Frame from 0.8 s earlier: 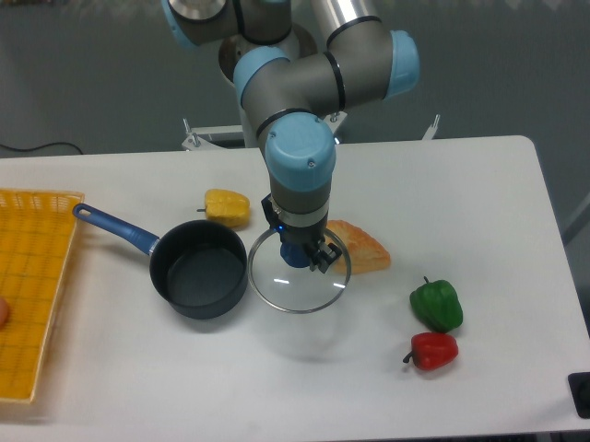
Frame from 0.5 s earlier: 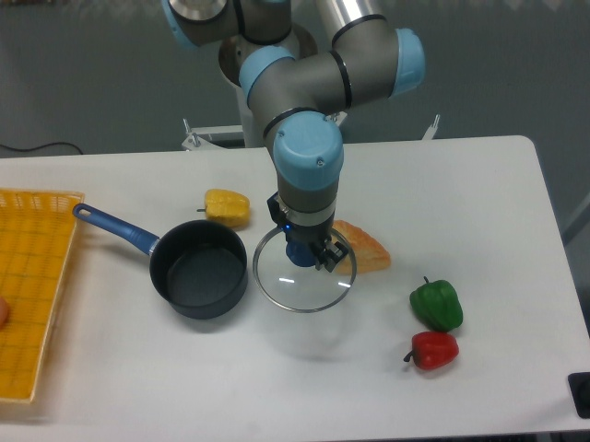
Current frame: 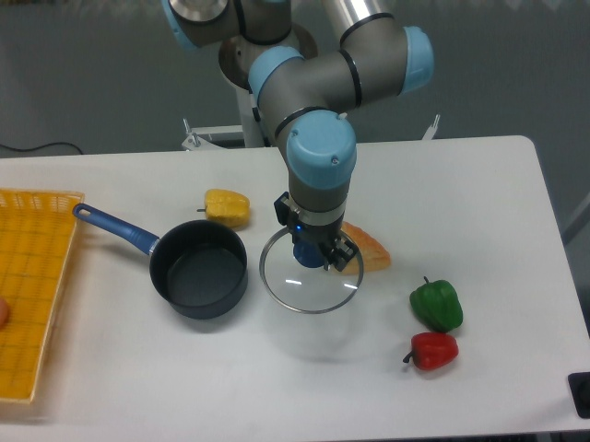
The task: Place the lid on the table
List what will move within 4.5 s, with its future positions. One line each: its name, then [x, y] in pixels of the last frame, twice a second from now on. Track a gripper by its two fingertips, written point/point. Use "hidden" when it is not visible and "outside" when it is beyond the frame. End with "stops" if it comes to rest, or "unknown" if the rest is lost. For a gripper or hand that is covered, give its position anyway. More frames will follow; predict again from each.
glass lid with blue knob: [311, 269] [313, 279] [311, 299] [305, 308] [300, 314] [297, 318] stops
gripper: [324, 262]/[304, 245] [324, 271]/[303, 256] [323, 291]/[302, 276] [317, 301]/[296, 286] [314, 307]/[294, 292] [308, 312]/[289, 298] [307, 312]/[288, 297] [304, 312]/[285, 296] [307, 316]/[281, 294] [317, 320]/[279, 289]

